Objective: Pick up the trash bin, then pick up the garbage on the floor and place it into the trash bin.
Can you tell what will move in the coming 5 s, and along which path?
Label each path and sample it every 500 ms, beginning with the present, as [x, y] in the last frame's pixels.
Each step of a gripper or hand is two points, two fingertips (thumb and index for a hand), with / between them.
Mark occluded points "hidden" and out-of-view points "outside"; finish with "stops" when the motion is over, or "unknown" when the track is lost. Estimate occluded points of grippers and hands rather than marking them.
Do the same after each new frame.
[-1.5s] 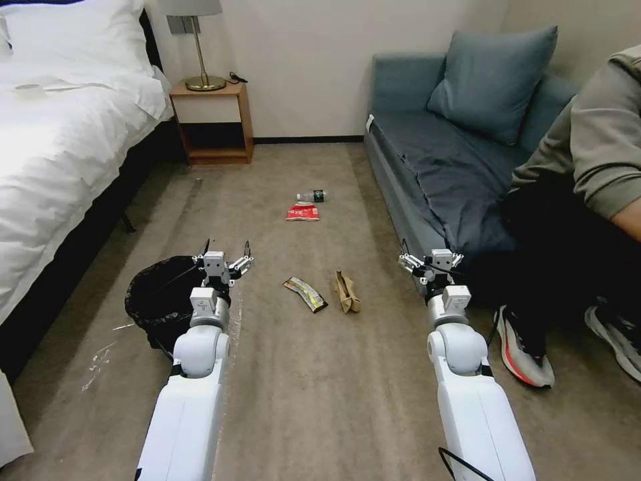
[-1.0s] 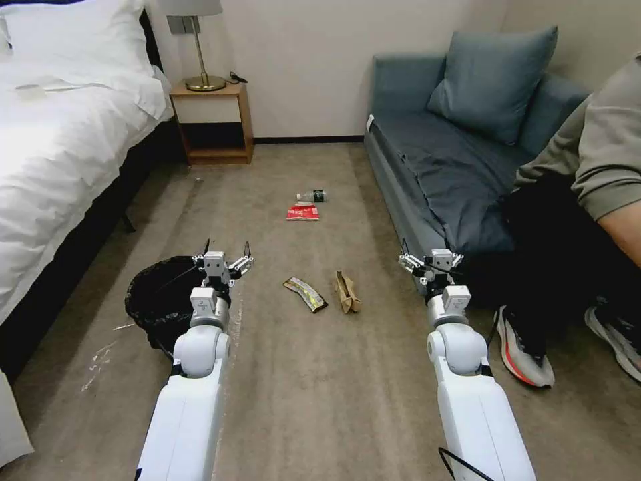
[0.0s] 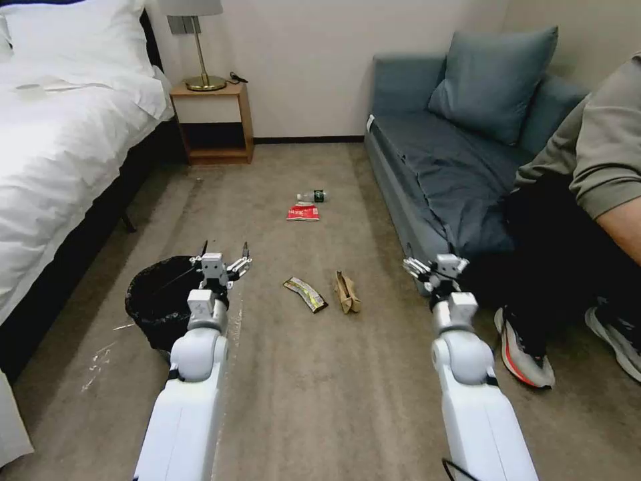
human hand: outside outside outside outside [623, 185]/[610, 210] [595, 183]/[572, 203] [587, 209]/[580, 225] [597, 217]/[593, 230] [589, 211]/[585, 224] [561, 207]/[560, 223] [539, 218]/[533, 235]
robot's left gripper: [205, 247]/[246, 247] [160, 277]/[210, 273] [161, 273]/[209, 279] [113, 287]/[160, 274] [98, 316]/[132, 289] [107, 326]/[140, 296] [112, 324]/[144, 295] [117, 327]/[144, 303] [132, 320]/[141, 312] [137, 322]/[139, 321] [130, 307]/[132, 306]
robot's right gripper: [451, 246]/[410, 246] [527, 286]/[473, 281] [472, 281]/[426, 297] [473, 284]/[427, 301] [477, 286]/[431, 303] [491, 287]/[443, 300] [494, 290]/[445, 304] [485, 292]/[437, 308] [474, 290]/[427, 306] [476, 289]/[430, 305] [491, 285]/[441, 294]

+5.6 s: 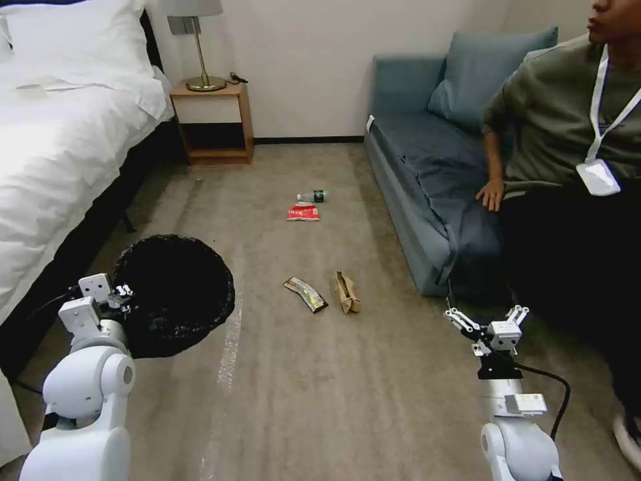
trash bin with black liner: [172, 296] [162, 317] [166, 314] [169, 310] [169, 310] [170, 309] [171, 310] [172, 314] [172, 321] [173, 328] [172, 333]
crumpled brown paper bag: [348, 293] [348, 293] [347, 294] [347, 302] [350, 309] [351, 323] [353, 338] [355, 353] [356, 363] [358, 373] [359, 379]
yellow and silver wrapper: [306, 294] [306, 294] [305, 295] [305, 303] [306, 310] [306, 323] [307, 338] [306, 353] [306, 362] [306, 372] [306, 378]
red snack packet: [302, 211] [302, 211] [302, 212] [302, 217] [303, 222] [303, 228] [303, 236] [303, 244] [303, 249] [303, 254] [302, 257]
robot's left gripper: [117, 281]/[119, 280] [117, 285]/[119, 285] [110, 296]/[112, 295] [114, 293]/[116, 293] [113, 292]/[115, 292] [117, 291]/[120, 291] [116, 292]/[119, 292] [119, 291]/[121, 291] [119, 291]/[121, 291] [121, 305]/[123, 304] [116, 318]/[119, 317]
robot's right gripper: [501, 281]/[449, 284] [500, 283]/[446, 288] [493, 288]/[441, 292] [492, 288]/[441, 292] [489, 288]/[439, 293] [491, 289]/[440, 294] [487, 289]/[437, 295] [470, 293]/[423, 300] [428, 295]/[385, 309] [359, 327]/[325, 344] [360, 358]/[329, 366]

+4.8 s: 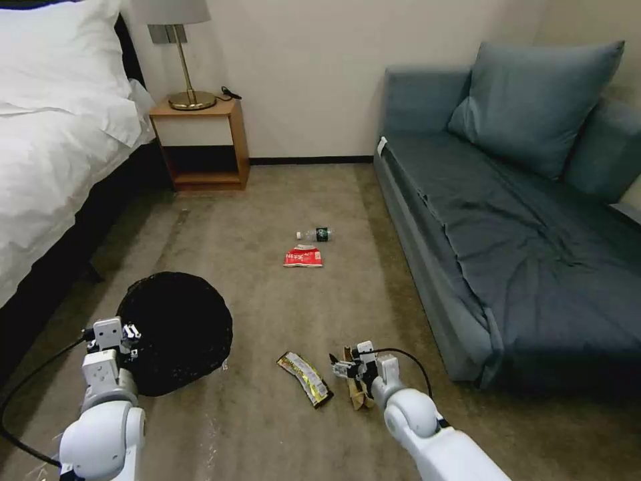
trash bin with black liner: [173, 333] [169, 333] [170, 333] [176, 333] [180, 333] stops
crumpled brown paper bag: [359, 379] [359, 379] [357, 378] [348, 376] [304, 301] [235, 291] [175, 301] [187, 342] [192, 353] stops
robot's left gripper: [119, 317]/[122, 316] [115, 316]/[117, 315] [112, 319]/[115, 318] [123, 320]/[125, 319] [125, 320]/[127, 319] [130, 321]/[133, 321] [130, 322]/[132, 321] [129, 321]/[131, 320] [127, 321]/[129, 320] [134, 321]/[136, 321] [126, 325]/[129, 324]
robot's right gripper: [362, 347]/[330, 356] [358, 372]/[328, 381] [354, 373]/[335, 379] [347, 373]/[345, 374] [311, 291]/[311, 291] [226, 275]/[226, 276] [175, 312]/[175, 312] [187, 306]/[166, 319] [277, 253]/[239, 269] [293, 322]/[262, 341] [298, 359]/[274, 384]

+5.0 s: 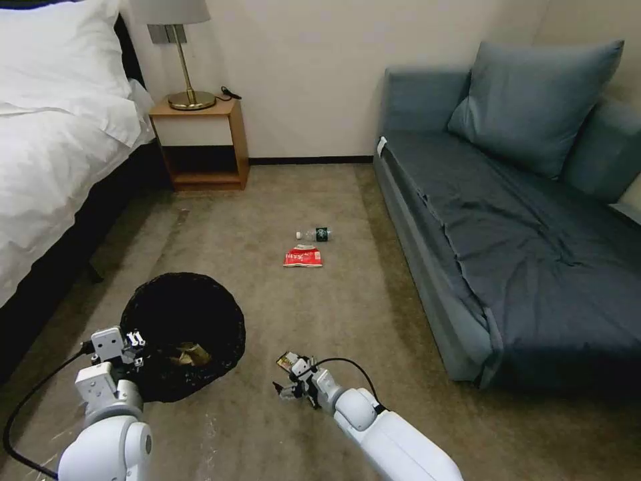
trash bin with black liner: [181, 337] [183, 334] [184, 332] [184, 330] [185, 329] [187, 328] [191, 326] [192, 325] [193, 323] [197, 321] [201, 321]
crumpled brown paper bag: [190, 355] [191, 353] [192, 351] [193, 349] [194, 348] [196, 347] [199, 346] [200, 345] [202, 344] [206, 342] [210, 342]
yellow and silver wrapper: [306, 378] [306, 378] [304, 359] [302, 339] [273, 317] [226, 293] [195, 292] [196, 320] [197, 335] [200, 332] [203, 332]
robot's left gripper: [126, 325]/[129, 324] [127, 323]/[129, 322] [128, 319]/[130, 319] [129, 318]/[132, 318] [135, 319]/[137, 318] [135, 312]/[137, 312] [138, 313]/[140, 313] [137, 313]/[139, 313] [139, 311]/[141, 311] [149, 304]/[151, 304] [151, 307]/[153, 307]
robot's right gripper: [298, 359]/[274, 384] [310, 363]/[288, 387] [307, 376]/[298, 387] [304, 371]/[304, 371] [284, 261]/[284, 261] [215, 266]/[215, 266] [200, 304]/[200, 304] [207, 311]/[195, 321] [254, 257]/[219, 278] [422, 259]/[381, 257] [426, 284]/[385, 284]

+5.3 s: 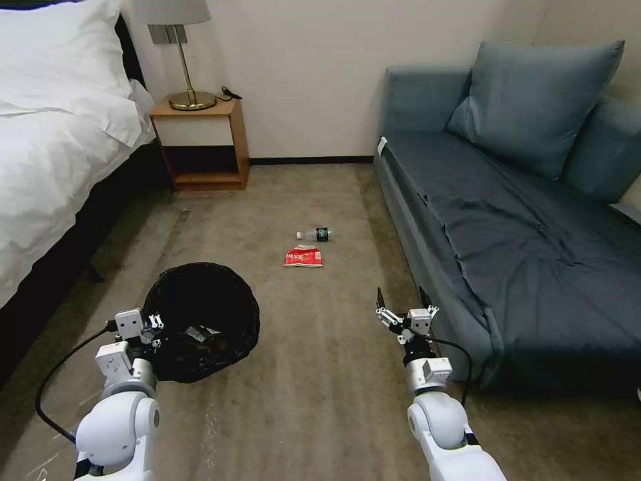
red snack packet: [302, 257] [303, 259] [303, 268] [302, 276] [301, 284] [299, 310] [298, 336] [297, 370] [297, 384] stops
robot's left gripper: [150, 307]/[152, 307] [153, 310]/[154, 310] [151, 311]/[153, 310] [150, 311]/[152, 310] [150, 310]/[152, 309] [150, 309]/[151, 308] [150, 308]/[152, 308] [150, 309]/[152, 308] [151, 314]/[153, 313] [147, 318]/[149, 317] [148, 322]/[150, 321]
robot's right gripper: [419, 289]/[379, 290] [419, 290]/[379, 293] [413, 294]/[374, 297] [404, 293]/[365, 297] [402, 297]/[364, 302] [402, 298]/[364, 303] [402, 298]/[364, 303] [400, 300]/[362, 306] [359, 291]/[324, 308] [299, 333]/[284, 368] [304, 344]/[295, 379]

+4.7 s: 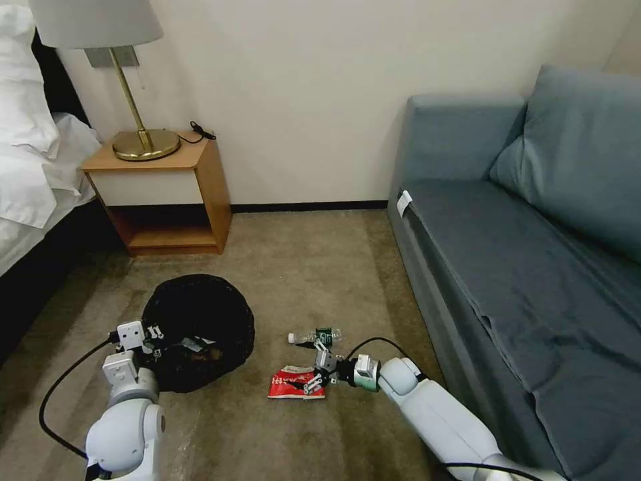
trash bin with black liner: [196, 333] [195, 333] [193, 334] [189, 334] [188, 333] [194, 329] [200, 325] [202, 323] [202, 320] [200, 320] [194, 326]
crumpled brown paper bag: [204, 354] [202, 354] [201, 355] [198, 354] [197, 353] [201, 349] [207, 345] [208, 343] [208, 341] [207, 341] [201, 347]
yellow and silver wrapper: [197, 344] [195, 345] [194, 346] [190, 345] [189, 344] [194, 340] [200, 336] [201, 334] [200, 331] [195, 328] [188, 332]
red snack packet: [297, 384] [297, 384] [297, 384] [297, 384] [297, 377] [279, 319] [255, 249] [214, 267] [197, 301] [210, 325] [208, 329]
robot's left gripper: [147, 319]/[149, 319] [145, 322]/[147, 322] [141, 321]/[143, 320] [136, 321]/[138, 320] [135, 320]/[137, 320] [139, 315]/[141, 315] [151, 311]/[153, 311] [151, 309]/[153, 309] [152, 307]/[154, 306] [152, 306]/[153, 306] [142, 313]/[144, 312]
robot's right gripper: [298, 346]/[288, 383] [309, 349]/[301, 382] [315, 350]/[305, 381] [312, 364]/[306, 380] [313, 369]/[313, 369] [303, 333]/[303, 333] [276, 244]/[276, 244] [235, 271]/[235, 271] [220, 297]/[216, 302] [240, 277]/[220, 299] [296, 263]/[281, 294]

